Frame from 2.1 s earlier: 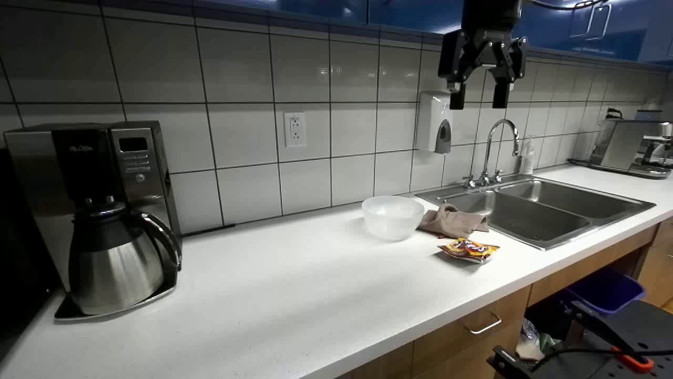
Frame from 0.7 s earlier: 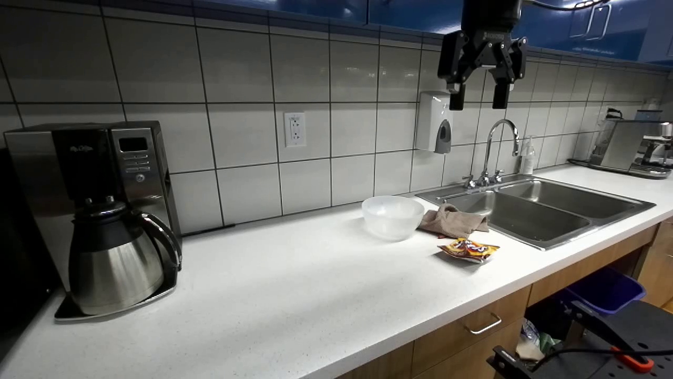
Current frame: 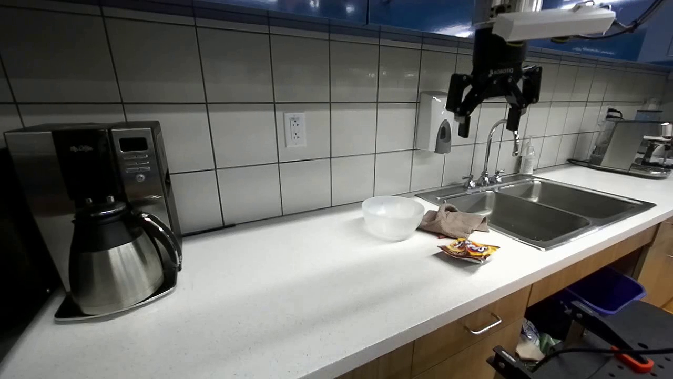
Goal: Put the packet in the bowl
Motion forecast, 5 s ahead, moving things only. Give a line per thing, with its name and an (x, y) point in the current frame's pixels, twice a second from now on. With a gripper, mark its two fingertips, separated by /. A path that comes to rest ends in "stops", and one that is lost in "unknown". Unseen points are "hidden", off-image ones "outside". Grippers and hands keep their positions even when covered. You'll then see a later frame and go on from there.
gripper: (508, 129)/(465, 136) (519, 155)/(476, 161) (516, 182)/(475, 185) (503, 201)/(465, 203) (494, 218)/(458, 220) (491, 230)/(456, 233) (485, 238)/(451, 240) (482, 245)/(447, 247) (483, 249)/(451, 251) (473, 253)/(461, 253) (468, 252)/(468, 252)

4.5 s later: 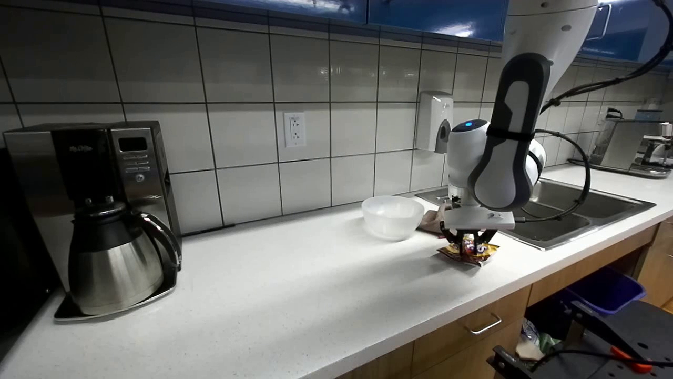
orange snack packet: (468, 253) (465, 242) (463, 232) (457, 218) (439, 195) (423, 193) (405, 201) (398, 208) (391, 216) stops
gripper: (474, 253)/(461, 253) (468, 252)/(468, 252) (467, 245)/(467, 245) (454, 213)/(454, 213) (437, 193)/(437, 193) (423, 190)/(423, 190) (399, 201)/(399, 201) (390, 211)/(384, 210) (396, 204)/(375, 202) (406, 196)/(380, 194) (414, 193)/(385, 193)

